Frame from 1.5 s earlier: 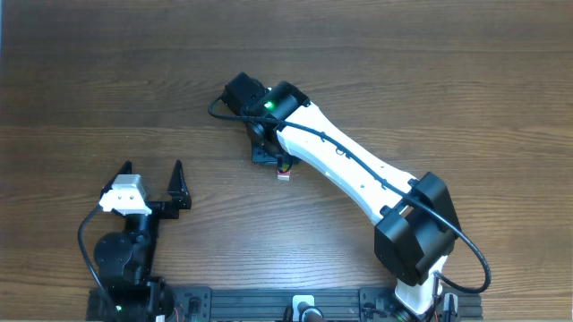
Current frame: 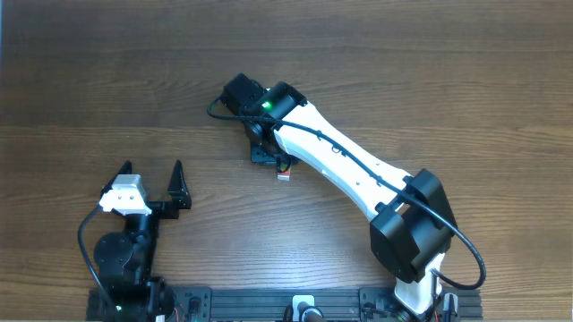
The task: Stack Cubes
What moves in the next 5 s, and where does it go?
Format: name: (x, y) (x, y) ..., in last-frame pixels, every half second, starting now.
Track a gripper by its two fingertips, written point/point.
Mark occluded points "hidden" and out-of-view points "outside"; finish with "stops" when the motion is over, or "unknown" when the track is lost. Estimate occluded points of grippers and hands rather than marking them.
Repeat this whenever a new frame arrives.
robot's right gripper: (277, 156)/(284, 155) (274, 155)/(285, 155) (276, 156)/(285, 156) (275, 156)/(287, 156) (255, 153)/(298, 151) (286, 78)/(334, 76) (395, 77)/(452, 81) (409, 139)/(460, 147) (410, 153)/(460, 158) (394, 164)/(443, 165) (394, 164)/(442, 165)

